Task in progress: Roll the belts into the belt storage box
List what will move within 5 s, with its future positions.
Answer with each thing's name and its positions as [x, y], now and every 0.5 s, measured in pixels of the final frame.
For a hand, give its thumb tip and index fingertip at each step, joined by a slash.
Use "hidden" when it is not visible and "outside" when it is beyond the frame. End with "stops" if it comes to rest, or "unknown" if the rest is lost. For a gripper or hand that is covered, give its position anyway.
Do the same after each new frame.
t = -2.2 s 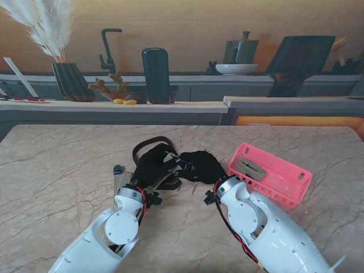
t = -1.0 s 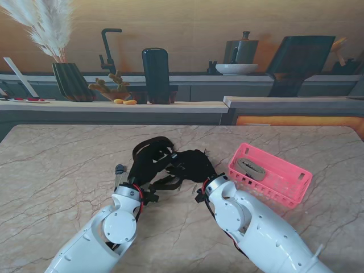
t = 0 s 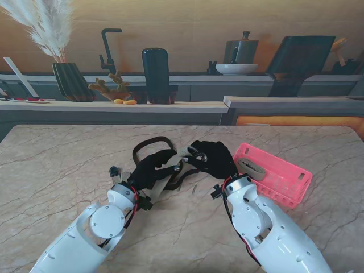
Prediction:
beige woven belt: [158, 177] [164, 176] [168, 176] [169, 178] [168, 178] [168, 177] [167, 175] [167, 174] [168, 173] [171, 173] [173, 171]
left hand: [177, 168]/[175, 152] [176, 172]/[175, 161] [175, 175]/[174, 165] [174, 173]/[171, 165] [174, 166]/[170, 159] [171, 157]/[169, 152] [171, 154]/[171, 149] [174, 155]/[175, 149] [175, 158]/[174, 151] [179, 163]/[173, 154] [183, 167]/[174, 156]
right hand: [185, 159]/[191, 148] [194, 156]/[198, 145] [197, 157]/[200, 147] [192, 167]/[193, 155] [187, 176]/[187, 161] [185, 182]/[184, 164] [184, 181]/[184, 165] [181, 178]/[180, 164] [181, 172]/[183, 159] [184, 164]/[187, 152] [186, 157]/[189, 146]

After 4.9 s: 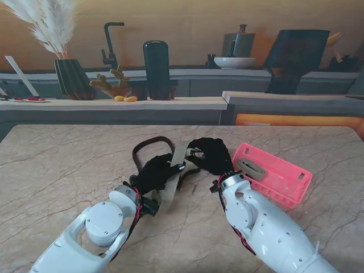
left hand: [183, 167]/[174, 156] [188, 168]/[175, 152] [188, 167]/[171, 148] [190, 164]/[173, 138] [191, 160]/[176, 129] [191, 157]/[179, 131] [190, 154]/[183, 136] [186, 151]/[181, 141] [182, 151]/[181, 144] stops
right hand: [187, 158]/[189, 147] [185, 154]/[188, 143] [180, 154]/[183, 143] [179, 160]/[181, 148] [177, 167]/[179, 153] [178, 167]/[180, 153] [178, 166]/[181, 151] [177, 165]/[181, 152] [179, 166]/[182, 154] [180, 164]/[182, 154] [180, 163]/[183, 153]

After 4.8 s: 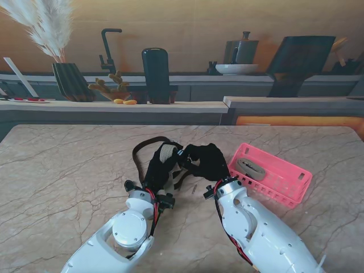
left hand: [181, 152]/[182, 147] [182, 152]/[182, 143] [181, 152]/[180, 143] [177, 151]/[178, 144] [177, 149]/[178, 143] [178, 151]/[178, 144] [176, 151]/[177, 144] [177, 150]/[177, 145] [184, 158]/[182, 142] [190, 167]/[188, 140] [190, 170]/[191, 143]
right hand: [180, 163]/[183, 154] [180, 163]/[183, 152] [177, 165]/[180, 152] [177, 167]/[178, 154] [183, 166]/[182, 156] [178, 165]/[179, 156] [176, 174]/[179, 158] [191, 173]/[199, 155] [192, 171]/[201, 156] [186, 169]/[195, 157] [177, 166]/[187, 156]

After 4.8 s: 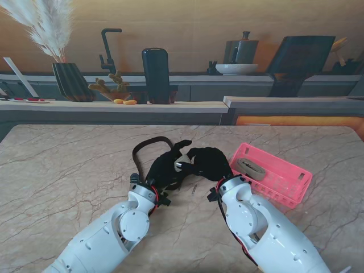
beige woven belt: [172, 169] [173, 170] [178, 167] [182, 163] [179, 164] [175, 163] [170, 165] [170, 164] [168, 163] [165, 163] [170, 165]
left hand: [190, 169]/[191, 142] [190, 172]/[191, 145] [194, 171]/[189, 142] [191, 169]/[188, 139] [194, 166]/[190, 139] [191, 162]/[185, 136] [190, 159]/[187, 140] [192, 157]/[189, 141] [189, 155]/[187, 141] [183, 155]/[182, 146] [190, 163]/[188, 151]
right hand: [177, 165]/[187, 156] [176, 169]/[186, 155] [190, 159]/[201, 148] [203, 148]/[216, 143] [199, 148]/[205, 153] [195, 150]/[195, 159] [186, 159]/[181, 168] [183, 162]/[176, 172] [184, 163]/[179, 171] [189, 164]/[188, 167] [193, 165]/[196, 159]

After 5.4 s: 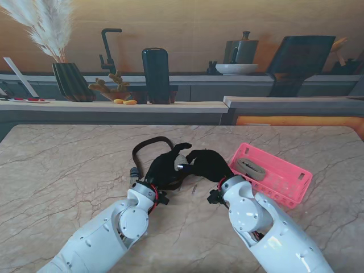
beige woven belt: [173, 168] [175, 168] [176, 168] [179, 168] [184, 167] [184, 167] [183, 168] [183, 167] [185, 161] [179, 164] [173, 168]
left hand: [189, 168]/[191, 146] [190, 170]/[189, 144] [191, 171]/[188, 142] [192, 172]/[189, 142] [194, 173]/[193, 145] [194, 175]/[187, 157] [193, 177]/[185, 159] [191, 176]/[185, 156] [190, 172]/[188, 142] [190, 170]/[188, 139] [191, 168]/[187, 137]
right hand: [179, 167]/[187, 158] [183, 165]/[190, 157] [187, 162]/[193, 155] [192, 160]/[197, 153] [201, 156]/[205, 150] [194, 160]/[197, 151] [189, 170]/[194, 153] [188, 165]/[195, 150] [198, 147]/[211, 139] [191, 152]/[198, 151] [183, 157]/[184, 163]

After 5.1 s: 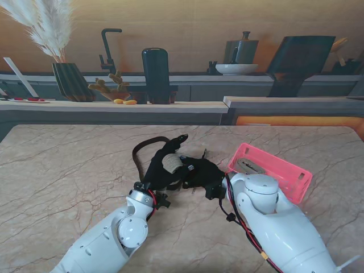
beige woven belt: [172, 168] [170, 162] [169, 156] [167, 150] [168, 148] [167, 146] [167, 145] [167, 143] [170, 142] [172, 141] [175, 140]
left hand: [191, 167]/[187, 136] [188, 157]/[185, 132] [185, 145]/[183, 128] [183, 136]/[182, 125] [185, 133]/[184, 122] [183, 131]/[182, 120] [183, 129]/[182, 119] [184, 129]/[183, 119] [185, 130]/[185, 120] [187, 131]/[188, 120] [187, 138]/[191, 127]
right hand: [181, 158]/[181, 165] [177, 166]/[177, 167] [173, 176]/[173, 170] [171, 184]/[170, 170] [177, 185]/[170, 165] [177, 184]/[170, 167] [178, 189]/[168, 169] [179, 186]/[169, 165] [180, 169]/[177, 152] [180, 153]/[185, 139] [191, 137]/[192, 124]

